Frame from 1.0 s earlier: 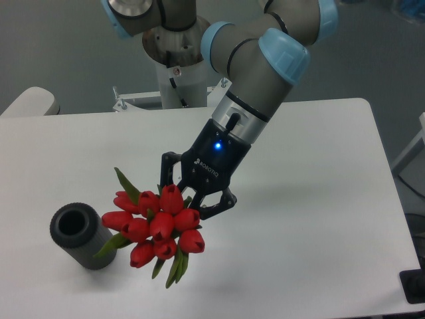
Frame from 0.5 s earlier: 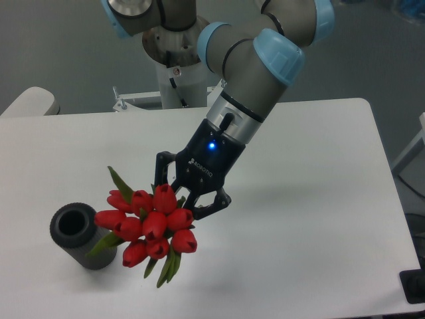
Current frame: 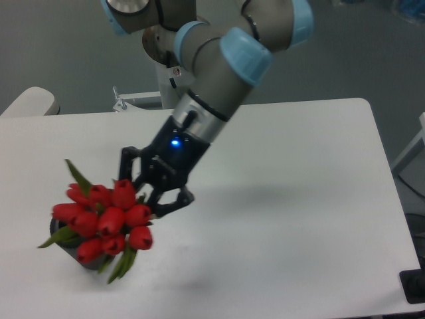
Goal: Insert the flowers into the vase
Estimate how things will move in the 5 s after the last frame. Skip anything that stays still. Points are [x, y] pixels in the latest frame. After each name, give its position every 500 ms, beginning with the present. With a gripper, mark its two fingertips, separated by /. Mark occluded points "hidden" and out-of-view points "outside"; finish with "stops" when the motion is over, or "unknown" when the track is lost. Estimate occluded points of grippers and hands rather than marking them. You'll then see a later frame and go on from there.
red tulip bouquet: [107, 221] [64, 217] [32, 196] [15, 189] [3, 189] [1, 189] [9, 195] [19, 203] [36, 209] [50, 214] [56, 217]
gripper: [134, 225]/[120, 212] [96, 225]/[81, 212] [46, 210]/[35, 194] [19, 204]/[10, 187] [11, 205]/[3, 188] [10, 204]/[4, 187] [12, 207]/[6, 190] [28, 214]/[21, 198] [49, 226]/[42, 211] [64, 227]/[57, 212] [72, 232]/[64, 211]

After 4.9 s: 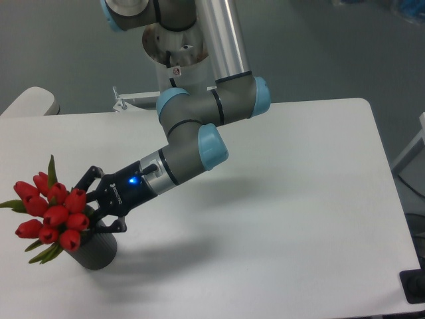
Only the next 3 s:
gripper: [70, 230]/[63, 213] [82, 239]/[65, 198] [101, 240]/[82, 200] [149, 239]/[123, 203] [208, 233]/[171, 204] [252, 228]/[211, 204] [269, 221]/[234, 195]

